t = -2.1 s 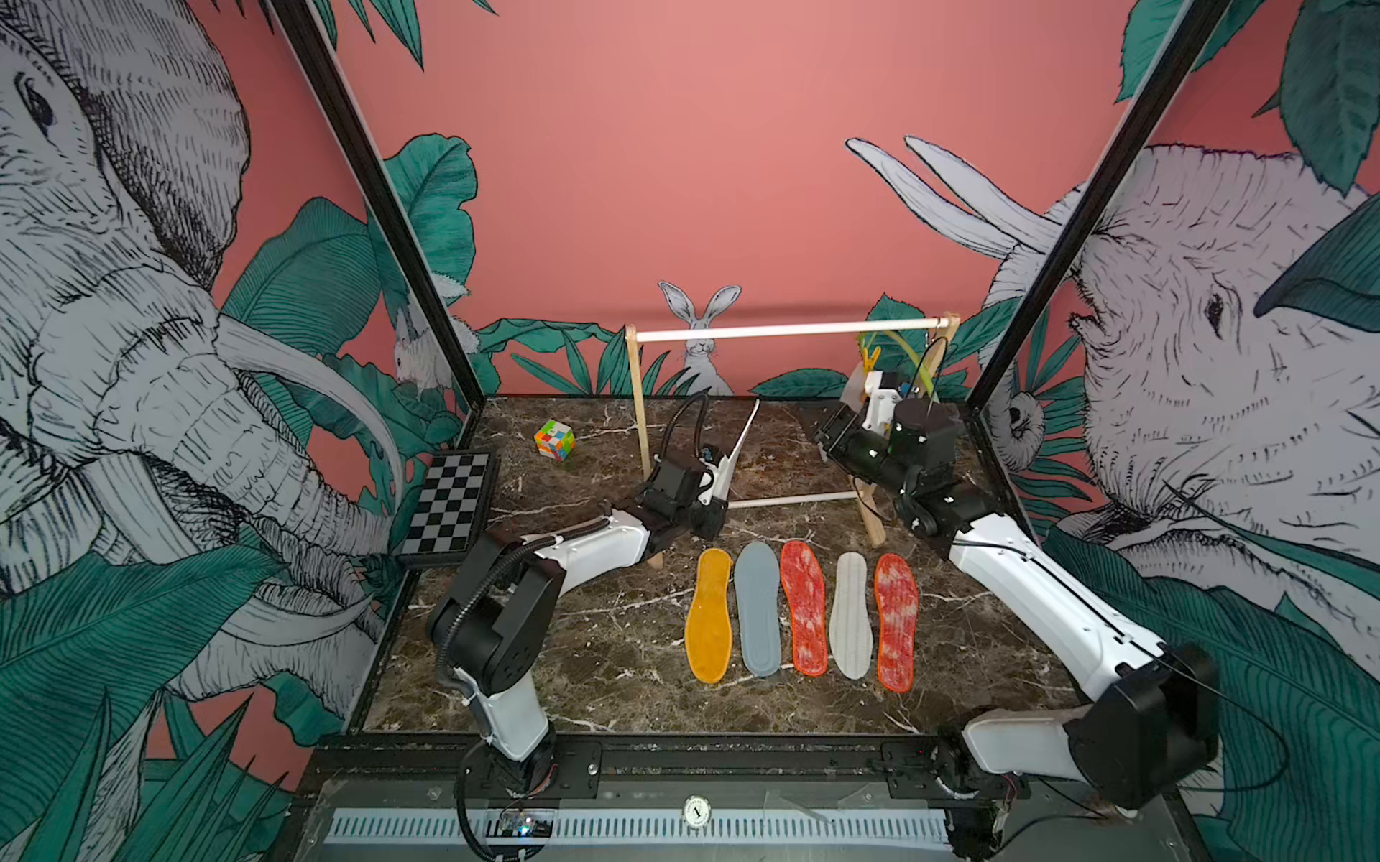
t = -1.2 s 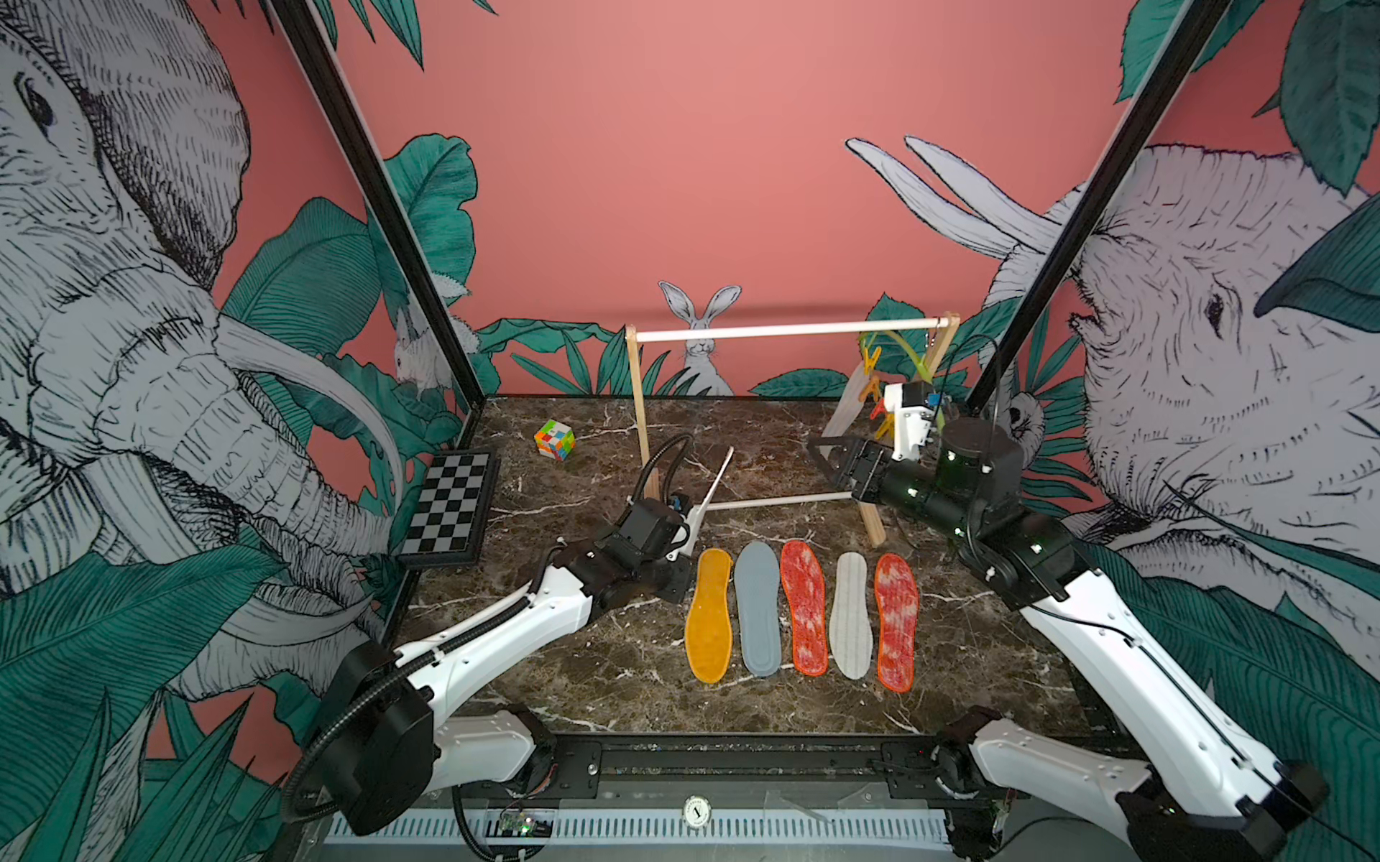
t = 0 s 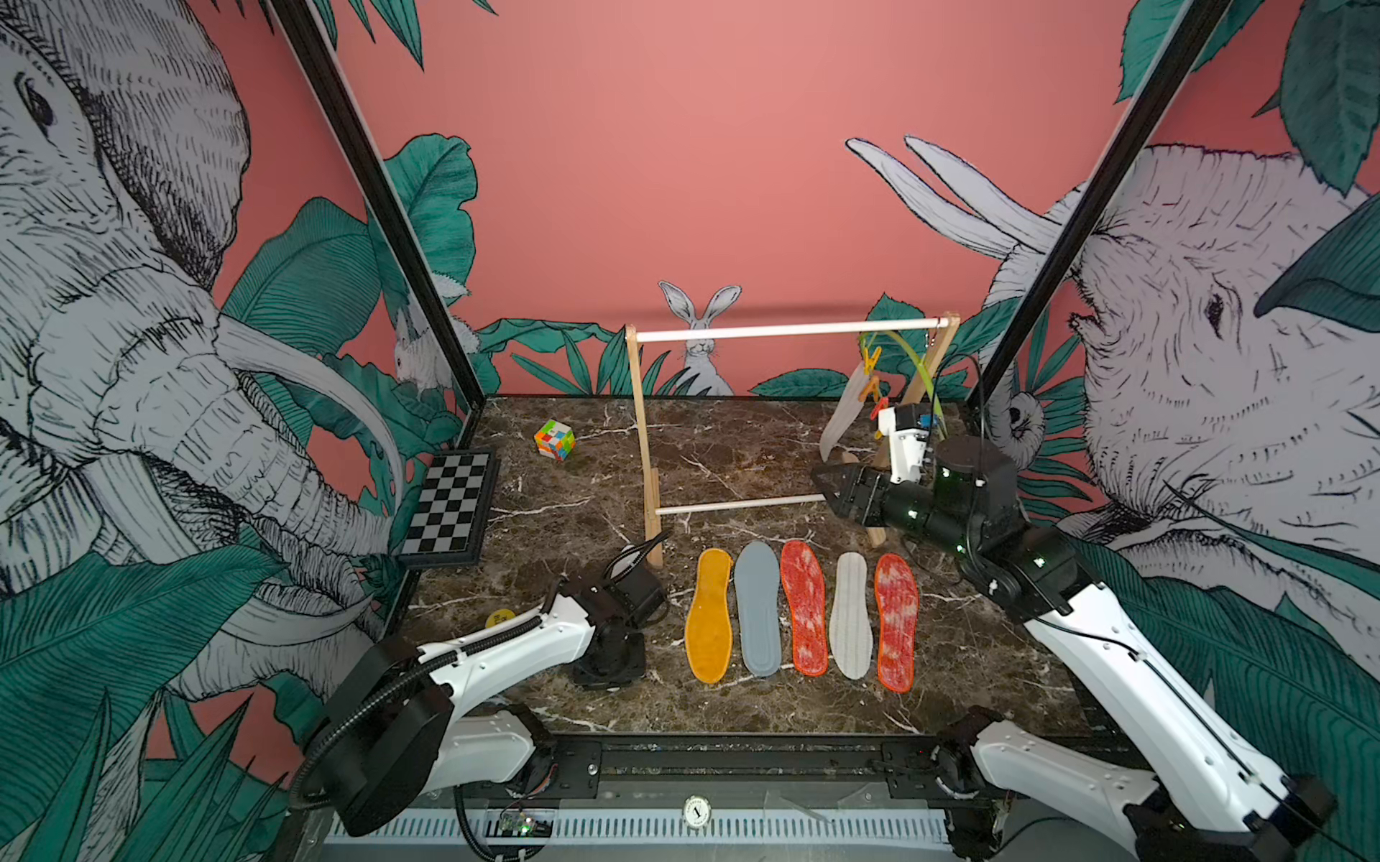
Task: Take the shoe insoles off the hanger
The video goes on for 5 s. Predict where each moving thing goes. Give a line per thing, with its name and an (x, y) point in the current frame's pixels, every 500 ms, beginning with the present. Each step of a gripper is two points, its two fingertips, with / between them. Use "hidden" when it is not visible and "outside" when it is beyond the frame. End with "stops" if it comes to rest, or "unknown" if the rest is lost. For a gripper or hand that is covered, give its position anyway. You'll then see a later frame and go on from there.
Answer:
robot's left gripper: (614, 685)/(625, 683) (618, 683)/(648, 678) (648, 583)/(687, 586) (708, 491)/(744, 511) (755, 460)/(790, 484) (803, 447)/(835, 468) (822, 440)/(852, 456) (823, 436)/(841, 443) (814, 450)/(817, 451) (804, 411)/(809, 412) (803, 428)/(833, 440)
robot's right gripper: (811, 473)/(842, 476) (809, 470)/(841, 474) (876, 395)/(920, 389) (1012, 328)/(1062, 365) (964, 416)/(971, 455) (929, 425)/(936, 459) (924, 435)/(929, 469) (938, 424)/(940, 460) (941, 409)/(942, 444) (923, 382)/(923, 414) (916, 378)/(916, 410)

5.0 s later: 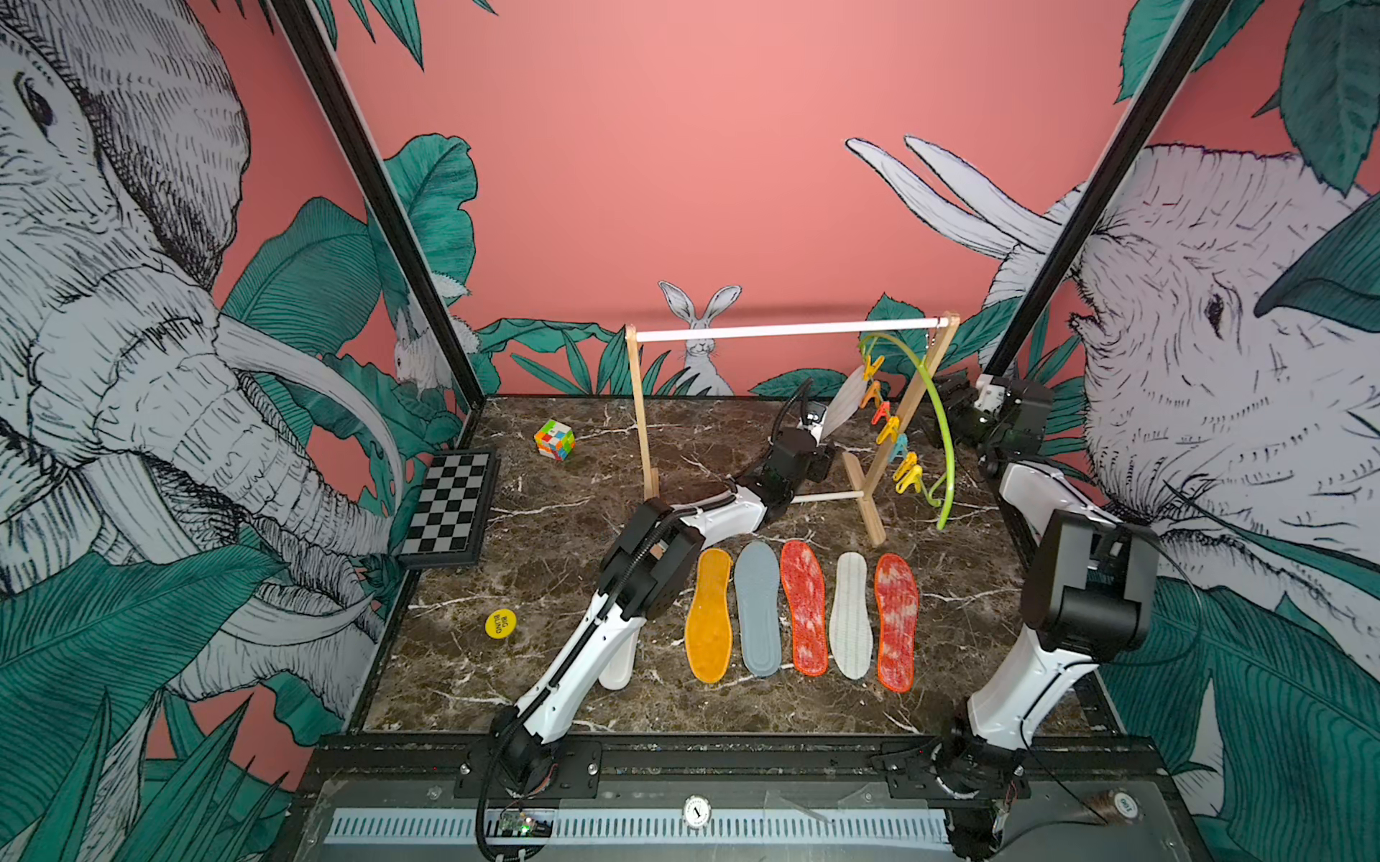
ribbed white insole: (841, 403) (845, 403) (843, 401) (830, 384) (836, 378) (832, 380) (831, 381) (832, 381) (828, 383) (815, 387) (793, 394)
robot's left gripper: (803, 428)/(833, 440) (810, 424)/(840, 436) (816, 431)/(823, 434) (802, 415)/(803, 416) (795, 397)/(796, 398) (791, 407)/(792, 408) (790, 408)/(792, 408) (791, 402)/(792, 403) (788, 409)/(789, 409) (779, 411)/(780, 411) (769, 426)/(771, 426)
robot's right gripper: (916, 378)/(916, 410) (922, 386)/(919, 419) (926, 381)/(921, 414) (929, 351)/(924, 380) (909, 343)/(903, 372) (898, 368)/(895, 398) (899, 353)/(895, 384) (891, 359)/(888, 379) (889, 363)/(887, 375) (887, 362)/(885, 374) (898, 356)/(894, 388)

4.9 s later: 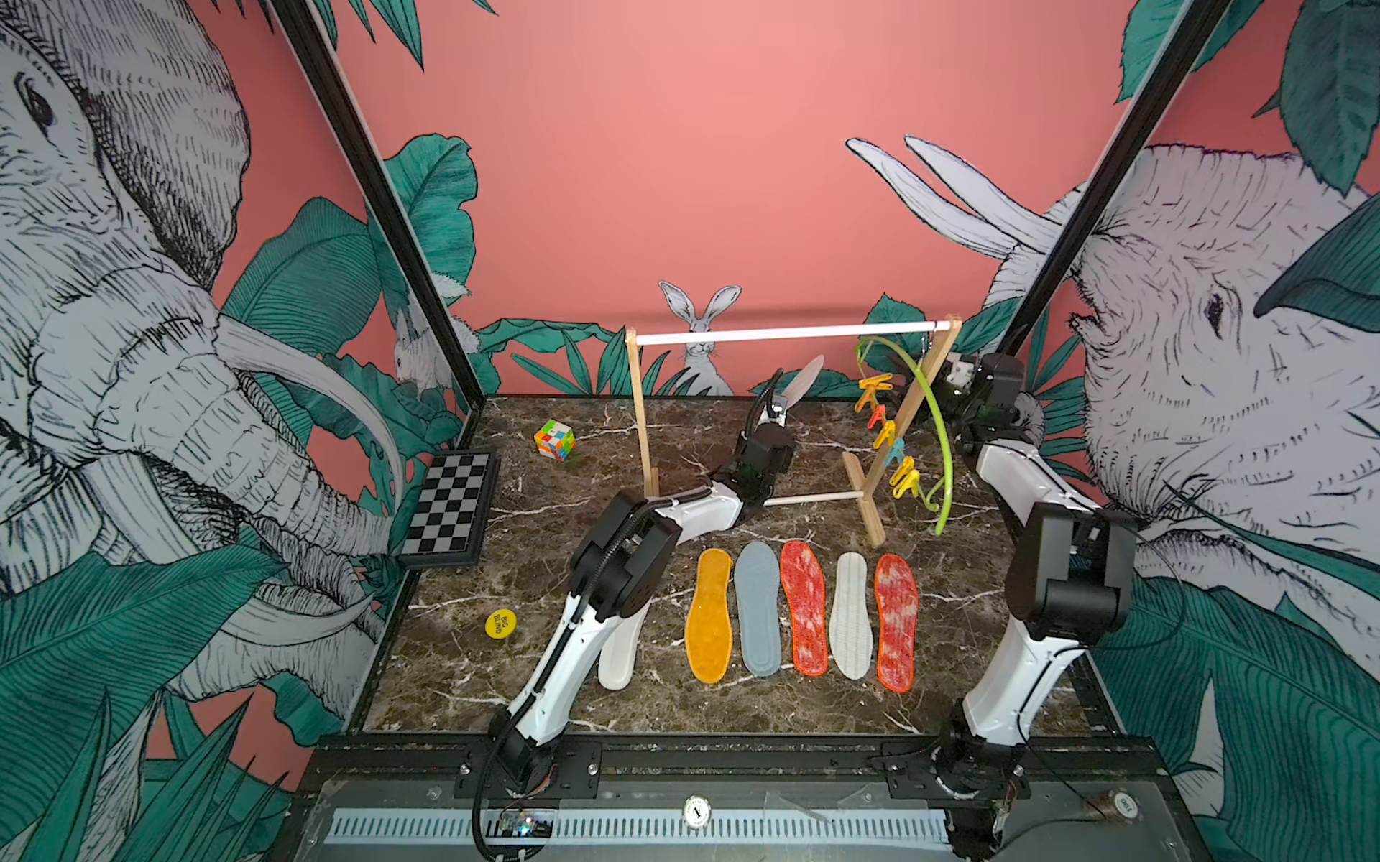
ribbed white insole: (796, 390) (787, 405) (759, 489) (703, 502) hidden (567, 608) stops
robot's left gripper: (771, 424)/(772, 424) (775, 452)/(776, 453) (737, 546)/(738, 546) (634, 580)/(636, 580) (564, 605)/(566, 605) (564, 626)/(569, 627) (549, 600)/(608, 606) (543, 512)/(606, 520) (507, 523)/(567, 523) (501, 541)/(558, 535) (520, 525)/(574, 523)
robot's right gripper: (889, 353)/(885, 383) (955, 395)/(951, 428) (945, 450)/(951, 481) (931, 500)/(945, 528) (920, 516)/(935, 547) (919, 517)/(933, 547) (926, 521)/(945, 559) (991, 509)/(1025, 554) (1004, 517)/(1053, 558) (941, 540)/(999, 563) (922, 526)/(978, 541)

